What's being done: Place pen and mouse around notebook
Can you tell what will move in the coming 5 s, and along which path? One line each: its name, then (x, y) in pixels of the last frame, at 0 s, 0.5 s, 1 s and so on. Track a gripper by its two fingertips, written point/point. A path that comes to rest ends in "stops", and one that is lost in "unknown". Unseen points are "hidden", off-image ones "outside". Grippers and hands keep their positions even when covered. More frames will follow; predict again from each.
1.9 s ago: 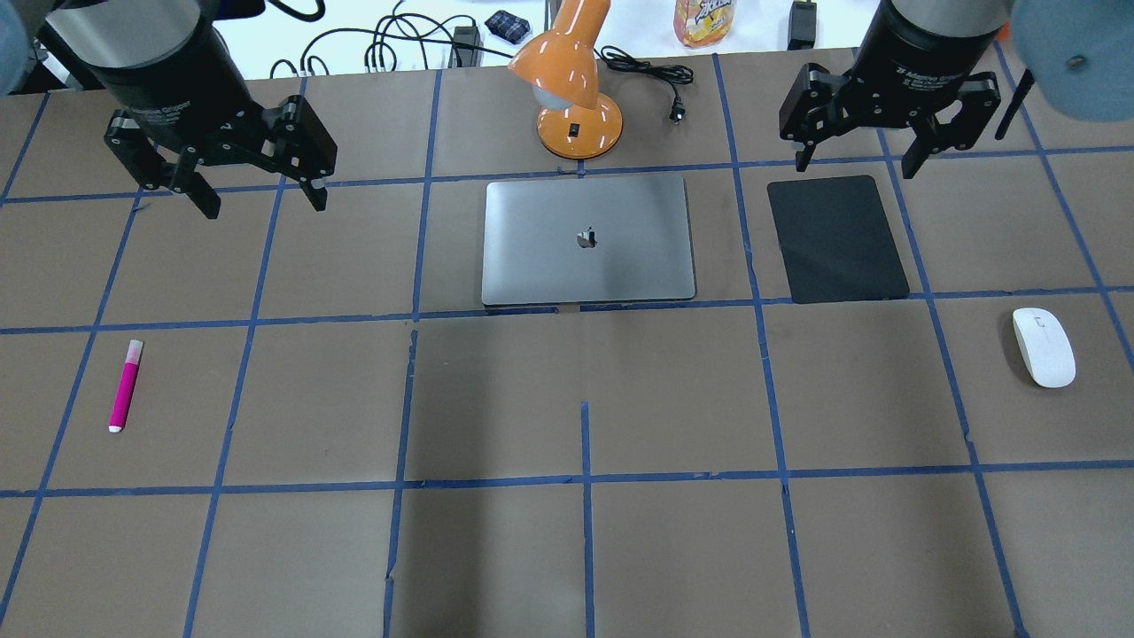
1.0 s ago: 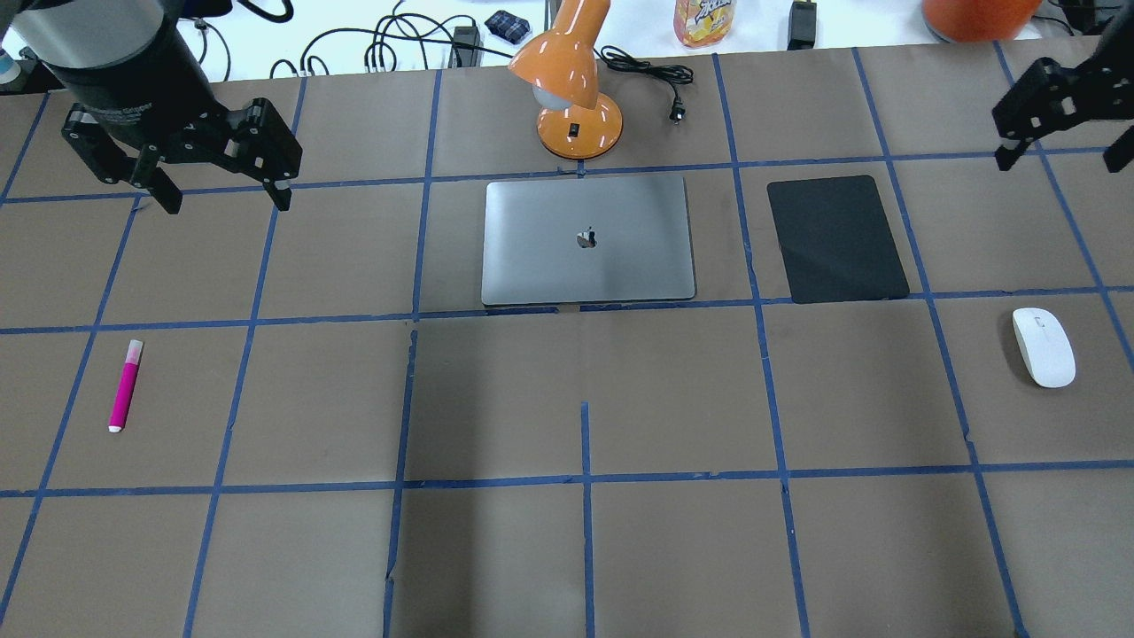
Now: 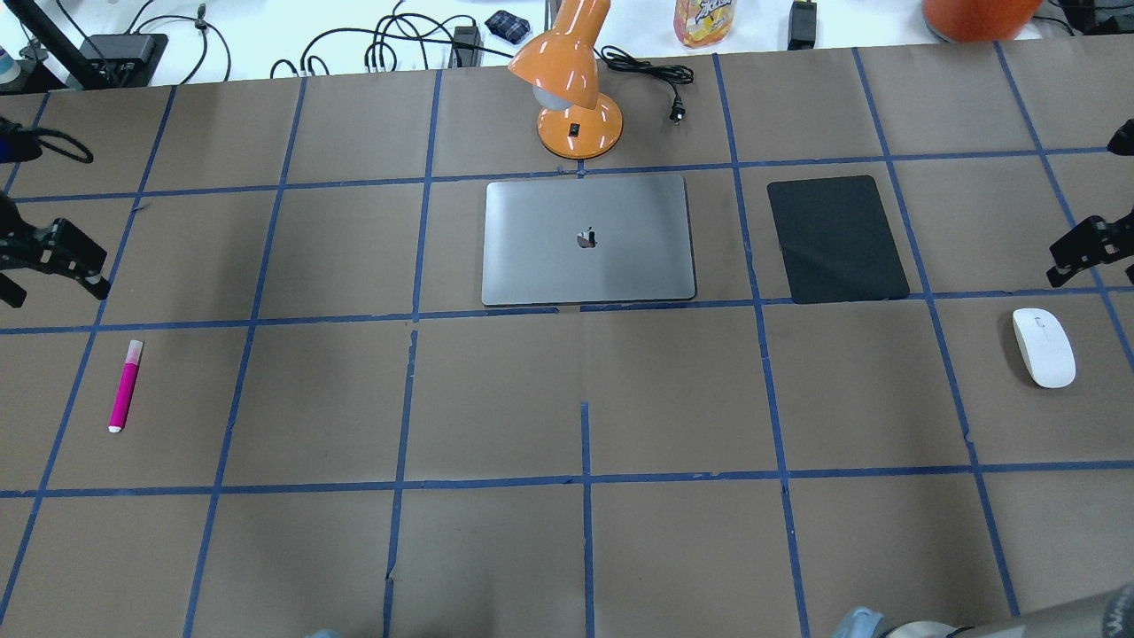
pink pen: (126, 386) (126, 386) (126, 386) (122, 383) (118, 378) (119, 373) (181, 363) (255, 355) (380, 359) (505, 363) (581, 370)
white computer mouse: (1044, 347) (1044, 347) (1044, 347) (1047, 335) (1051, 319) (1045, 301) (940, 258) (853, 224) (844, 229) (836, 234) (836, 234)
robot's left gripper: (27, 300)/(106, 292) (48, 363)/(116, 359) (69, 405)/(130, 396) (87, 404)/(140, 395) (115, 396)/(131, 394) (113, 383)/(125, 381) (163, 370)/(176, 367) (257, 364)/(270, 359) (398, 368)/(408, 360) (507, 374)/(514, 364) (591, 377)/(594, 367)
robot's right gripper: (1058, 277)/(1132, 275) (1023, 316)/(1089, 313) (1016, 344)/(1080, 342) (1019, 351)/(1080, 348) (1029, 344)/(1073, 342) (1023, 300)/(1068, 296) (913, 234)/(956, 231) (826, 224)/(866, 224) (818, 228)/(860, 228) (816, 215)/(878, 215) (829, 187)/(902, 192)

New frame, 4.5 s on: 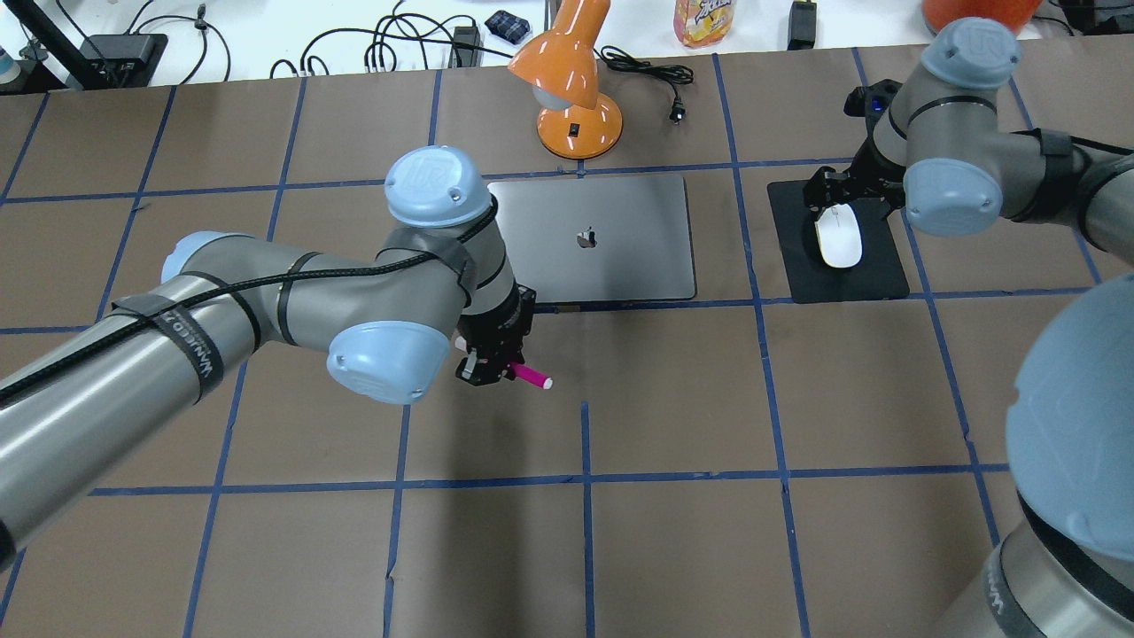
pink pen: (505, 363) (581, 370) (593, 372) (588, 385) (578, 392) stops
robot's left gripper: (507, 374)/(514, 364) (591, 377)/(594, 367) (605, 381)/(607, 370) (596, 393)/(599, 383) (588, 401)/(591, 391) (555, 394)/(571, 350) (509, 355)/(541, 301) (400, 318)/(460, 272) (318, 266)/(398, 239) (272, 220)/(361, 218) (249, 205)/(337, 218)
robot's right gripper: (816, 215)/(878, 215) (829, 187)/(902, 192) (836, 201)/(926, 213) (814, 208)/(911, 220) (813, 212)/(911, 225) (814, 208)/(911, 220) (815, 209)/(913, 220) (816, 208)/(915, 220) (812, 211)/(910, 220) (806, 206)/(904, 215) (807, 198)/(905, 207)

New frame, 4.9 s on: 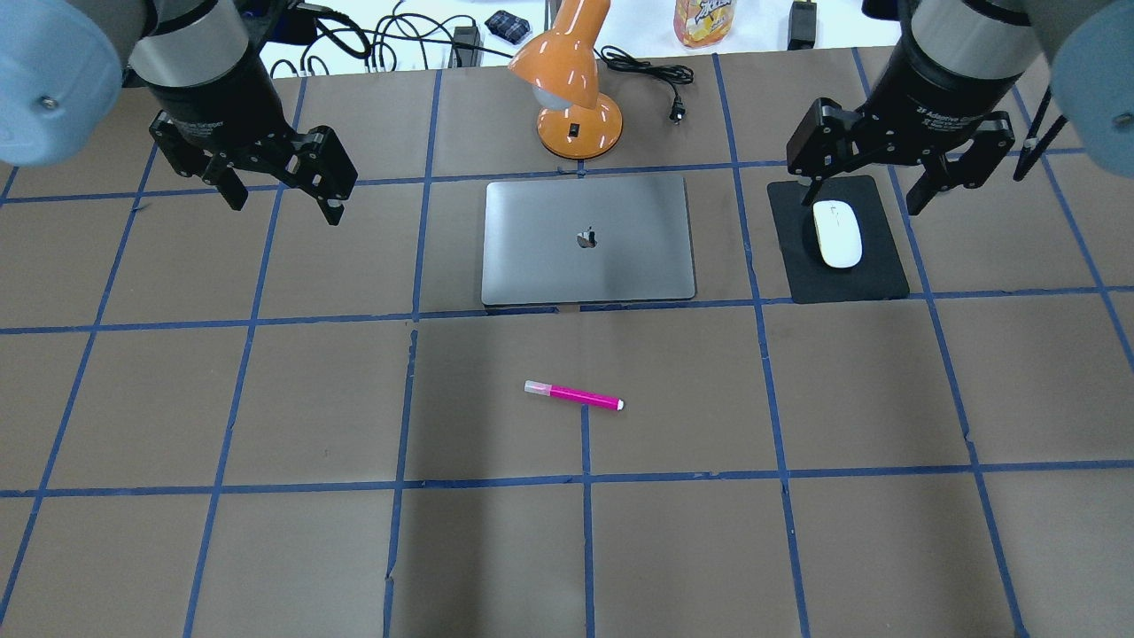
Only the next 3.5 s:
robot's left gripper: (248, 205)/(336, 218) (246, 202)/(333, 210) (236, 203)/(326, 204) (233, 198)/(324, 193) (236, 197)/(327, 190) (234, 196)/(325, 190) (229, 189)/(321, 183) (221, 183)/(315, 177)

